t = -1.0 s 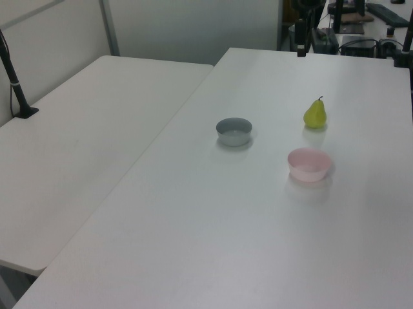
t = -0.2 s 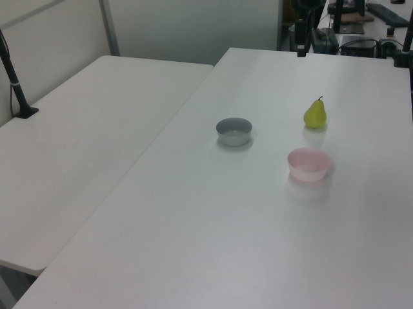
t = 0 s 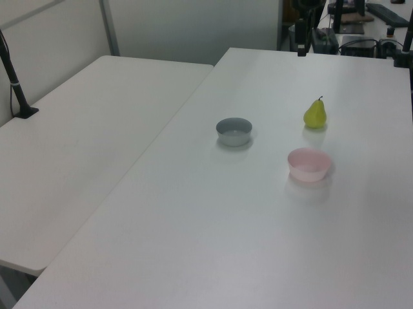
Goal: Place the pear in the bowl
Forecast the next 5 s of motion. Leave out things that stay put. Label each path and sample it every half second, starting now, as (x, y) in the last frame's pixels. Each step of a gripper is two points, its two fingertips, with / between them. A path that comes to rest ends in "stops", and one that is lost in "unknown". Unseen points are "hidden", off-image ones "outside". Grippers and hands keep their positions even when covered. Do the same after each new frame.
green pear: (316, 115) (316, 115) (316, 115) (316, 115) (316, 115) (316, 117) (316, 117) (313, 106) (313, 70) (311, 47) (302, 55)
gripper: (308, 43)/(302, 56) (316, 34)/(311, 46) (331, 53)/(329, 65) (331, 82)/(329, 95) (324, 103)/(323, 116) (319, 111)/(318, 125) (318, 114)/(316, 126) (314, 108)/(313, 121) (316, 67)/(313, 79) (314, 41)/(312, 53) (301, 54)/(300, 67)

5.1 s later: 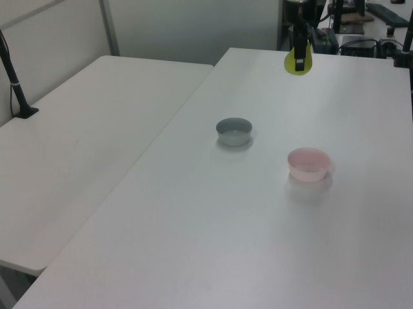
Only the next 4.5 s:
green pear: (299, 59) (306, 71) (314, 101) (309, 139) (307, 150) (308, 153) (309, 159) stops
gripper: (300, 56)/(300, 70) (306, 66)/(309, 81) (314, 95)/(318, 111) (309, 133)/(313, 150) (306, 144)/(310, 162) (307, 147)/(310, 166) (307, 146)/(310, 166) (304, 141)/(307, 161) (296, 104)/(296, 123) (294, 60)/(290, 76)

